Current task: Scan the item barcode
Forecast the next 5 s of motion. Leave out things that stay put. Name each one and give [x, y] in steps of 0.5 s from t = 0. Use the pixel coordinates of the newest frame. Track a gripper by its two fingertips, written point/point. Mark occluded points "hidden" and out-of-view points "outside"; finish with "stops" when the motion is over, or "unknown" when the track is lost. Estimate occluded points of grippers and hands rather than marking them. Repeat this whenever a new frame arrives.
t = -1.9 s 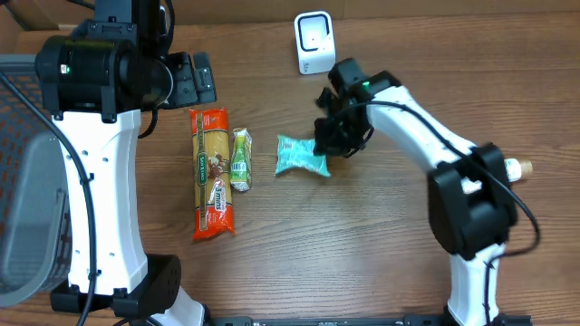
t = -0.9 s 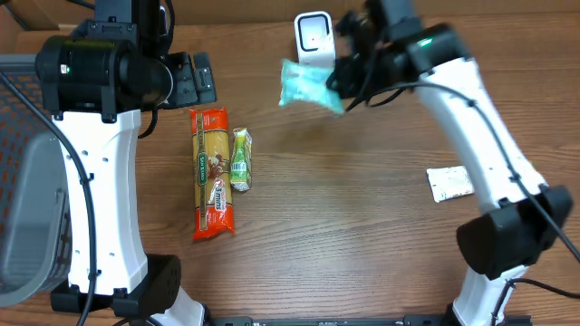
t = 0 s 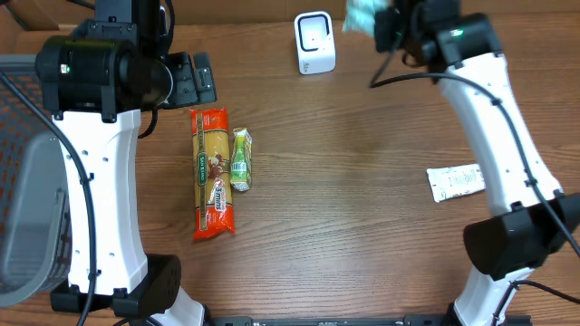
teal packet: [366, 14] [348, 5] [344, 11] [338, 13] [325, 14] [371, 46] [463, 101] [469, 148] [459, 132] stops
robot's right gripper: [386, 19]/[386, 19] [348, 1]/[348, 1] [344, 12]/[344, 12] [338, 14]/[338, 14] [334, 30]/[334, 30] [410, 50]/[410, 49] [486, 128]/[486, 128] [482, 148]/[489, 152] [473, 120]/[493, 131] [283, 103]/[316, 99] [226, 159]/[261, 146]

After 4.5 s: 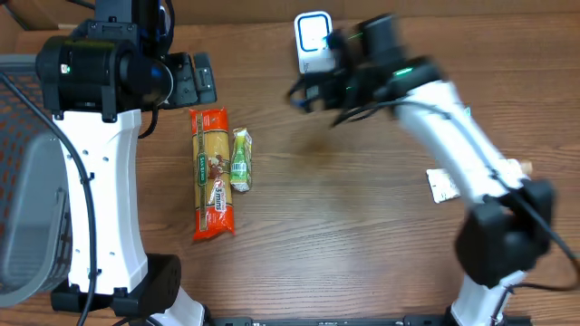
green snack packet: [241, 159] [243, 160] [246, 160] [256, 159] [299, 151] [328, 145] [301, 163] [306, 158] [307, 158] [311, 157] [328, 160]
robot's right gripper: [283, 103]/[316, 99] [226, 159]/[261, 146] [235, 169]/[265, 162] [252, 174]/[266, 171] [308, 160]/[315, 159] [337, 154]/[344, 151] [296, 183]/[314, 170] [300, 140]/[329, 125] [258, 147]/[280, 130] [265, 157]/[289, 143] [337, 132]/[364, 130]

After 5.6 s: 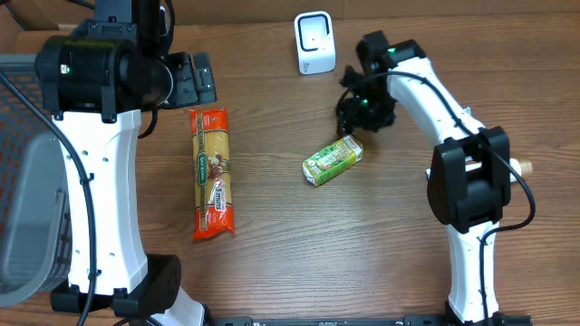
green snack packet: [333, 160] [333, 160] [333, 160] [334, 164] [334, 165] [328, 157] [328, 150] stops
robot's right gripper: [336, 132]/[360, 127] [332, 119]/[351, 113] [346, 146]/[365, 141] [345, 170]/[367, 164] [329, 197]/[353, 187] [302, 185]/[325, 175] [295, 177]/[319, 168] [338, 137]/[367, 121] [340, 150]/[360, 129] [337, 155]/[354, 132] [337, 159]/[352, 136]

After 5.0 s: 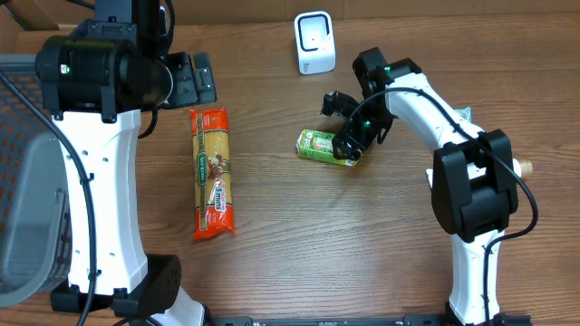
green snack packet: [329, 148] [324, 150] [321, 152] [339, 144] [354, 136] [328, 147] [344, 150] [342, 150] [339, 147] [337, 130] [350, 92]
robot's right gripper: [337, 159]/[352, 136] [336, 165]/[348, 146] [335, 166]/[336, 165] [347, 152]/[348, 152] [370, 158]/[376, 156] [307, 183]/[333, 166] [335, 136]/[376, 126] [331, 169]/[361, 161] [339, 168]/[344, 166] [337, 146]/[339, 146] [348, 113]/[349, 112]

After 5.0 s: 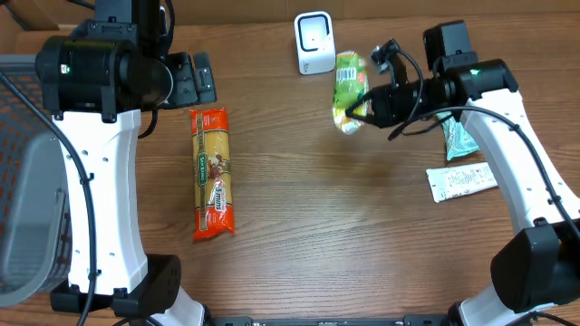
green snack packet: [350, 92] hidden hidden [332, 13] [333, 16] [336, 18] [331, 17] [413, 47] [466, 120] [470, 149] [469, 152]
robot's right gripper: [348, 113]/[349, 112] [339, 31]/[341, 30] [347, 28]/[348, 27] [346, 23]/[347, 22] [351, 32]/[352, 30] [352, 30]/[353, 29] [349, 44]/[350, 43] [410, 67]/[411, 67] [464, 129]/[465, 130] [457, 145]/[468, 158] [456, 133]/[480, 155]

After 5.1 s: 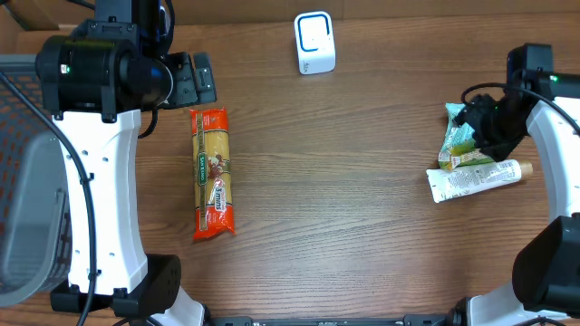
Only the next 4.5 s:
orange spaghetti pack: [212, 174] [212, 174] [212, 174] [212, 174] [212, 174] [214, 175] [224, 178] [234, 182] [276, 168] [311, 159]
robot's right gripper: [450, 126]/[476, 148] [364, 118]/[402, 130] [283, 113]/[321, 108] [224, 147]/[256, 130] [198, 165]/[226, 139] [207, 165]/[226, 148] [219, 174]/[224, 170] [227, 177]/[231, 175] [278, 153]/[281, 152] [303, 138]/[325, 132]

